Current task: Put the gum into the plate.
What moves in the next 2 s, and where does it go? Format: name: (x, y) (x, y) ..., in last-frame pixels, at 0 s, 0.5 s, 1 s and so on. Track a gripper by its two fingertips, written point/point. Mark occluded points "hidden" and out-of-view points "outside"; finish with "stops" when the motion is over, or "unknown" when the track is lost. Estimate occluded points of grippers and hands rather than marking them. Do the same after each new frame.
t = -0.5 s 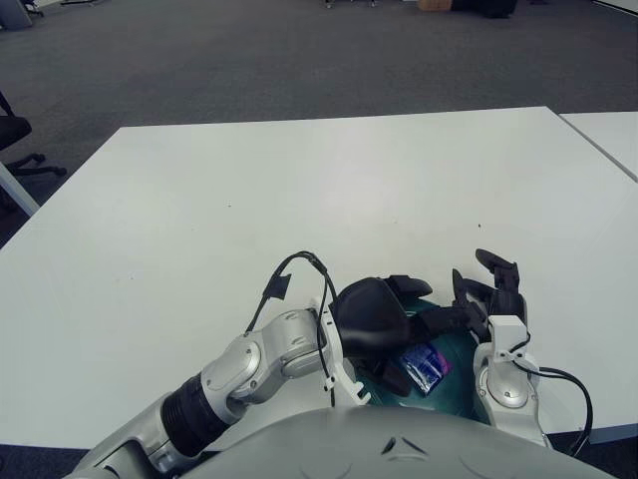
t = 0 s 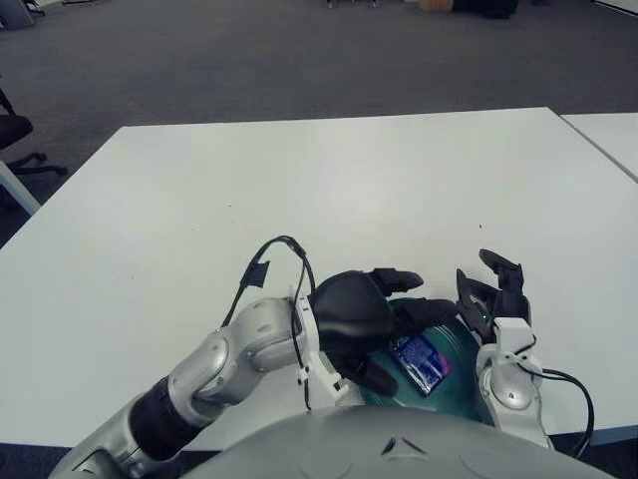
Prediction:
left gripper: (395, 390)/(458, 308) (421, 355)/(452, 256) (384, 280)/(381, 217) (325, 257)/(330, 231) (284, 259)/(299, 236)
right gripper: (459, 269)/(480, 251) (464, 271)/(481, 252) (469, 272)/(485, 250) (476, 273)/(493, 250) (480, 277)/(497, 252)

